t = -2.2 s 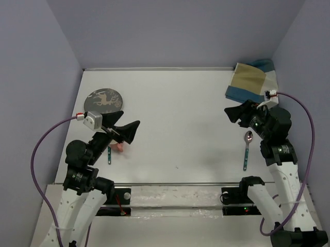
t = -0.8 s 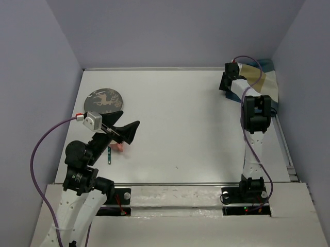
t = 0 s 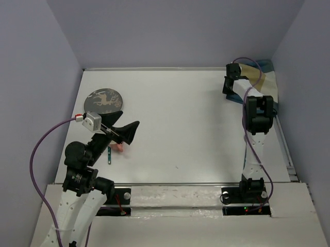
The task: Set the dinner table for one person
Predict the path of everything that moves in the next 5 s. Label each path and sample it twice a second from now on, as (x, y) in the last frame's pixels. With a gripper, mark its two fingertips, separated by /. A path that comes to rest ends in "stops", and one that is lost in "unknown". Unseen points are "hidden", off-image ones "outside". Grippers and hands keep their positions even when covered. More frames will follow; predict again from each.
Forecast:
blue and tan placemat: (253, 84) (204, 104) (184, 122) (187, 125) (187, 125) (190, 125) (195, 125) (191, 123) (193, 121) stops
robot's left gripper: (123, 111)/(138, 120) (122, 110)/(138, 119) (122, 110)/(138, 116) (113, 110)/(130, 112) (109, 111)/(127, 112) (109, 111)/(127, 112) (111, 111)/(128, 112) (142, 118)/(156, 117) (156, 115)/(168, 114) (151, 118)/(160, 118) (156, 117)/(158, 117)
robot's right gripper: (227, 94)/(227, 94) (171, 114)/(171, 114) (189, 125)/(196, 123) (154, 115)/(160, 111) (146, 117)/(152, 112) (148, 114)/(148, 114) (159, 105)/(159, 105) (189, 90)/(189, 90) (201, 89)/(201, 89) (204, 90)/(204, 90) (202, 91)/(202, 91)

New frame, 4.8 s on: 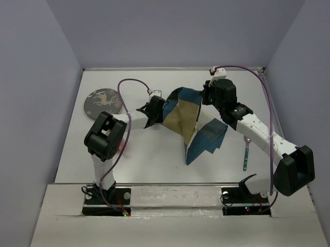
blue and tan placemat: (194, 121) (193, 119) (181, 103) (181, 87) (176, 60) (180, 94) (183, 107) (183, 107) (182, 108) (179, 112) (175, 117)
robot's left gripper: (154, 117)/(160, 117) (156, 115)/(156, 115) (142, 79)/(142, 79) (132, 50)/(132, 50) (128, 26)/(128, 26) (127, 41)/(149, 37) (129, 71)/(152, 68) (118, 97)/(138, 97) (99, 113)/(120, 112) stops
robot's right gripper: (202, 92)/(202, 92) (208, 89)/(208, 89) (227, 81)/(227, 81) (237, 50)/(237, 50) (237, 47)/(237, 47) (222, 107)/(222, 107) (226, 111)/(238, 115) (189, 122)/(189, 122) (155, 124)/(155, 124) (147, 136)/(147, 136) (153, 138)/(154, 138)

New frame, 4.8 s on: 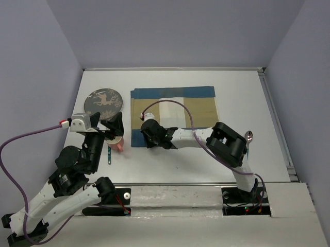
pink mug: (114, 140) (114, 140) (114, 140) (114, 140) (114, 140) (114, 140) (113, 139) (129, 119) (162, 91) (206, 80) (207, 86)
robot's left gripper: (100, 112)/(120, 112) (100, 112)/(121, 112) (100, 112)/(121, 112) (100, 112)/(121, 112) (98, 112)/(119, 111) (75, 120)/(94, 112) (72, 121)/(90, 112) (72, 120)/(90, 112) (74, 119)/(93, 112) (82, 116)/(101, 110) (87, 114)/(107, 108)
robot's right gripper: (146, 141)/(146, 141) (180, 122)/(180, 122) (212, 133)/(212, 133) (213, 139)/(213, 139) (196, 127)/(207, 127) (122, 150)/(131, 140) (117, 146)/(123, 140) (122, 142)/(123, 141) (158, 100)/(160, 99) (215, 86)/(217, 86) (209, 93)/(211, 93)

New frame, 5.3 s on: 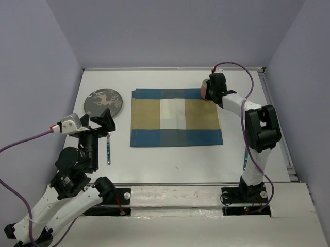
grey reindeer plate: (103, 104) (103, 104) (103, 104) (103, 104) (103, 104) (104, 102) (115, 97) (135, 93) (154, 105) (168, 113) (177, 126)
robot's left gripper: (87, 114)/(107, 108) (92, 112)/(113, 107) (99, 104)/(116, 96) (86, 124)/(92, 112) (92, 124)/(95, 113) (95, 115)/(95, 113) (95, 107)/(95, 107) (111, 93)/(111, 93) (140, 111)/(140, 111) (148, 116)/(148, 116) (117, 92)/(131, 94)
robot's right gripper: (208, 94)/(210, 94) (203, 88)/(216, 89) (181, 98)/(194, 97) (177, 115)/(189, 113) (178, 115)/(190, 113) (176, 116)/(187, 114) (166, 121)/(178, 119) (158, 112)/(170, 110) (176, 101)/(187, 102) (182, 111)/(182, 111) (188, 127)/(188, 127)

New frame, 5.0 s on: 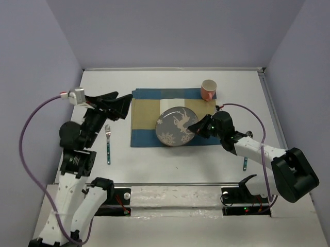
grey reindeer plate: (177, 126) (172, 112) (168, 110) (168, 115) stops
teal-handled spoon: (247, 150) (247, 150) (247, 150) (247, 150) (247, 150) (247, 150) (247, 150) (247, 150) (247, 147) (236, 135) (204, 116)
robot's left gripper: (117, 92)/(131, 94) (114, 107)/(132, 109) (113, 106)/(131, 109) (113, 106)/(131, 109) (112, 107)/(130, 109) (113, 110)/(131, 116) (110, 113)/(127, 120) (109, 114)/(127, 121) (109, 114)/(127, 121) (115, 113)/(132, 120) (118, 110)/(136, 115)
robot's right gripper: (188, 127)/(188, 127) (182, 115)/(182, 115) (179, 114)/(179, 114) (175, 115)/(179, 120) (180, 120)/(188, 128) (217, 127)/(224, 132) (242, 148)/(249, 156) (247, 150)/(254, 156) (246, 151)/(246, 151) (233, 125)/(234, 126) (204, 115)/(204, 116)

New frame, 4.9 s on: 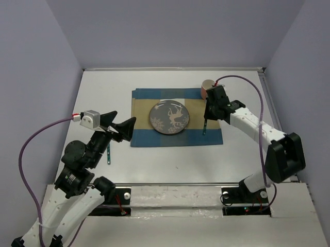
teal-handled fork: (108, 144) (108, 144) (108, 144) (108, 144) (108, 144) (108, 144) (108, 144) (108, 143) (116, 134) (136, 120) (143, 116)
teal-handled spoon: (206, 117) (200, 115) (196, 116) stops
robot's left gripper: (117, 111)/(135, 117) (116, 109)/(135, 111) (114, 108)/(133, 109) (115, 109)/(134, 110) (110, 125)/(127, 119) (101, 142)/(116, 133) (101, 149)/(114, 141) (109, 146)/(109, 146) (115, 118)/(115, 118) (146, 111)/(146, 111) (143, 116)/(144, 116)
robot's right gripper: (207, 115)/(208, 115) (198, 112)/(199, 112) (197, 115)/(198, 115) (195, 116)/(200, 116) (189, 109)/(198, 110) (191, 115)/(200, 114) (192, 111)/(200, 111) (195, 110)/(203, 110) (196, 110)/(206, 111) (201, 108)/(211, 110) (201, 108)/(210, 110)

